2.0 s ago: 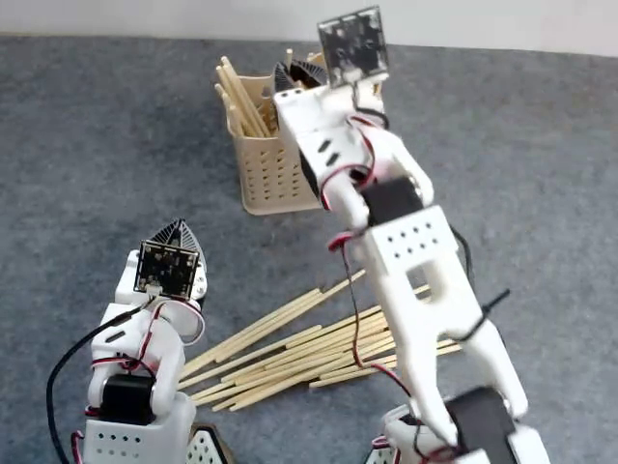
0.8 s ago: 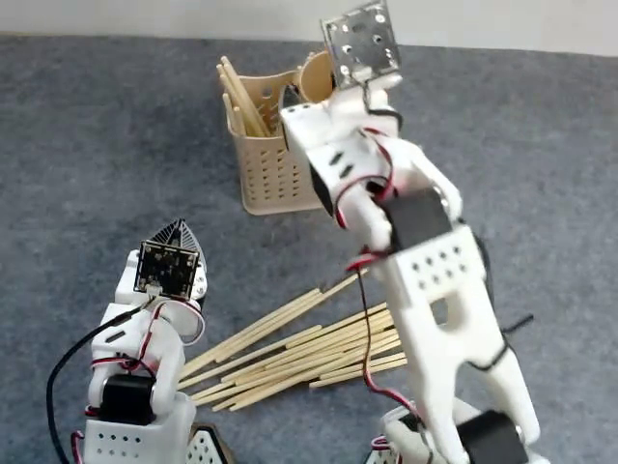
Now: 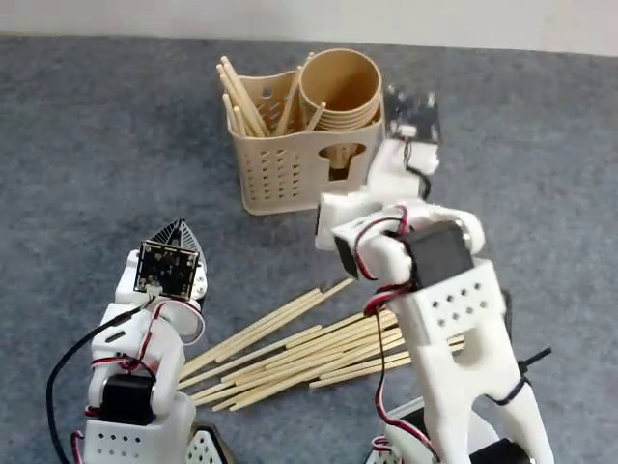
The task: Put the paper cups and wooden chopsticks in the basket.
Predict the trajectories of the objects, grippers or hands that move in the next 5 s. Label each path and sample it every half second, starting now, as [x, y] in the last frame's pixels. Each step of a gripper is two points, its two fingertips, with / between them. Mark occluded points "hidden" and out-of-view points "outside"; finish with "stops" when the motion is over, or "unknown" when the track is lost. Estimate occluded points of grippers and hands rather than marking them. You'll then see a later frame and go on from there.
wooden chopstick: [291, 316] [291, 316] [291, 316] [291, 316] [291, 316] [310, 324] [318, 323] [321, 320] [322, 311] [320, 294] [312, 242]
right gripper: [343, 199]/[364, 197] [350, 268]/[369, 268] [353, 270]/[373, 271] [353, 275]/[372, 276] [356, 274]/[368, 277] [363, 272]/[370, 276] [365, 258]/[372, 262] [366, 242]/[373, 245] [363, 225]/[370, 227] [358, 201]/[366, 201] [355, 148]/[363, 147]

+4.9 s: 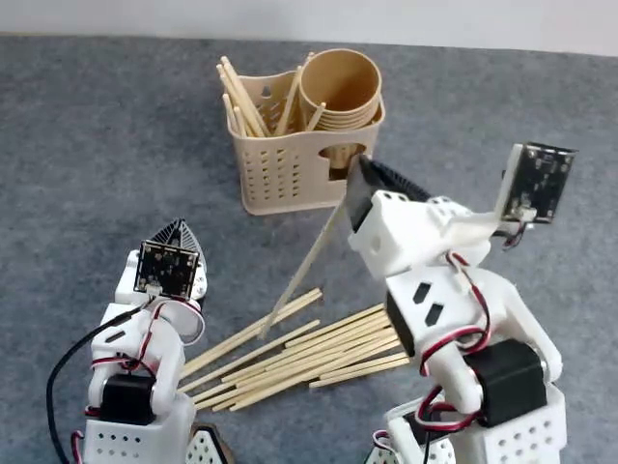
wooden chopstick: [312, 255] [313, 189] [314, 122] [307, 84] [295, 64] [289, 96] [284, 128] [286, 140] [289, 147] stops
right gripper: [355, 158]/[363, 157] [355, 110]/[365, 110] [355, 63]/[367, 63] [347, 28]/[360, 28] [335, 0]/[347, 0] [316, 36]/[328, 34] [296, 71]/[309, 68] [309, 99]/[319, 97] [329, 126]/[337, 125] [370, 200]/[376, 200] [388, 231]/[393, 230]

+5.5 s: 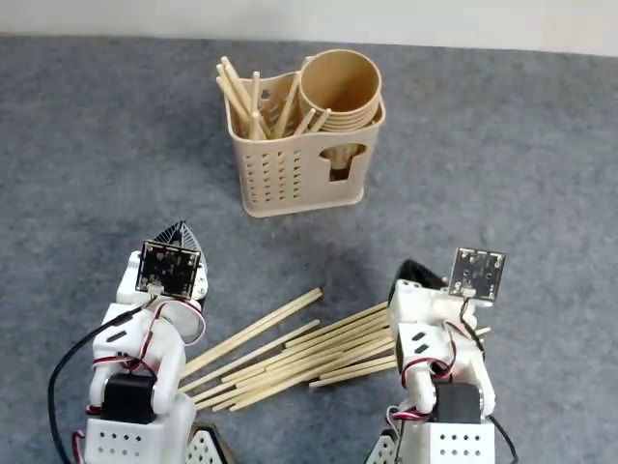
wooden chopstick: [243, 333] [243, 333] [243, 333] [243, 333] [243, 333] [243, 333] [243, 333] [243, 332] [240, 330] [234, 325] [233, 322]
wooden chopstick: [245, 338] [245, 338] [245, 338] [245, 338] [245, 338] [245, 338] [245, 338] [245, 339] [247, 343] [251, 353] [252, 357]
left gripper: [181, 221]/[184, 221] [166, 208]/[171, 210] [210, 247]/[216, 249] [252, 271]/[260, 275] [270, 284]/[283, 294] [279, 292]/[293, 305] [283, 298]/[297, 313] [286, 302]/[297, 315] [286, 302]/[294, 311] [278, 295]/[290, 308] [271, 291]/[285, 305]
right gripper: [406, 261]/[410, 260] [403, 281]/[408, 279] [403, 283]/[408, 281] [403, 283]/[408, 281] [403, 283]/[408, 281] [403, 283]/[408, 281] [403, 283]/[408, 281] [403, 283]/[408, 281] [404, 283]/[409, 281] stops

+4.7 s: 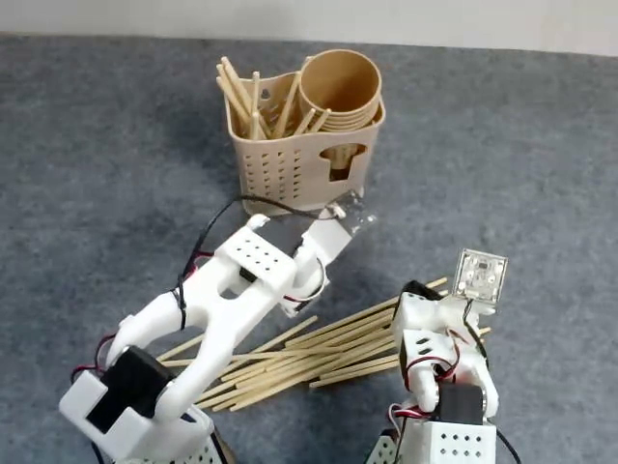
wooden chopstick: [232, 323] [234, 321] [234, 315] [230, 291] [238, 203] [241, 120] [238, 54] [241, 77] [240, 104] [238, 131] [240, 142]
wooden chopstick: [252, 357] [252, 357] [249, 350] [246, 326] stops
left gripper: [275, 293]/[289, 306] [267, 289]/[283, 304] [276, 281]/[282, 287] [267, 246]/[273, 251] [267, 145]/[274, 149] [262, 54]/[270, 56] [225, 0]/[234, 0] [216, 12]/[227, 13] [211, 41]/[228, 42] [206, 70]/[230, 71] [217, 157]/[239, 166]

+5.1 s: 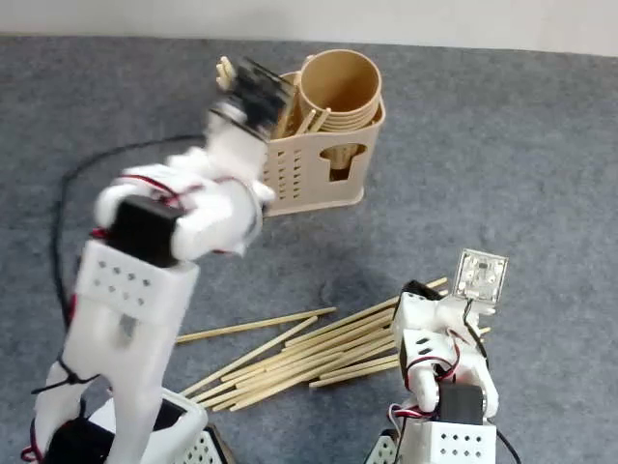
wooden chopstick: [246, 326] [246, 326] [246, 326] [246, 326] [246, 322] [245, 313] [236, 287] [231, 248] [242, 178] [234, 114] [241, 58]
left gripper: [220, 176]/[241, 187] [259, 269]/[276, 283] [263, 300]/[279, 315] [268, 310]/[282, 325] [272, 306]/[282, 318] [272, 293]/[279, 300] [262, 252]/[268, 256] [254, 191]/[260, 194] [251, 118]/[260, 120] [215, 51]/[227, 53] [219, 0]/[228, 0]

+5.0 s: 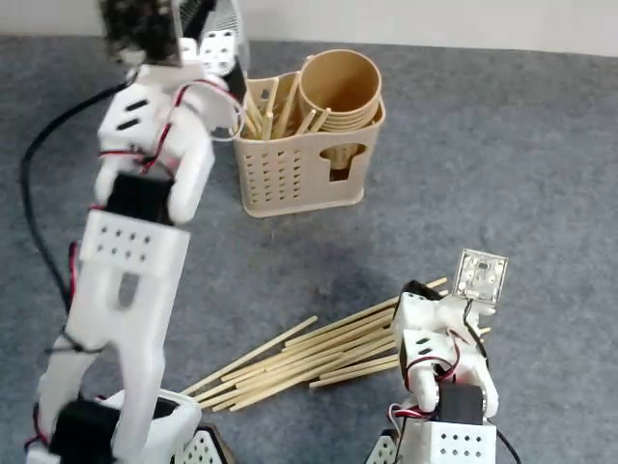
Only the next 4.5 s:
wooden chopstick: [241, 58] [245, 84] [248, 109] [251, 130] stops
left gripper: [219, 0]/[228, 0] [220, 25]/[237, 26] [221, 50]/[247, 52] [226, 88]/[258, 92] [247, 174]/[276, 183] [255, 269]/[279, 283] [267, 315]/[286, 332] [272, 319]/[289, 336] [277, 324]/[293, 341] [285, 327]/[295, 339]

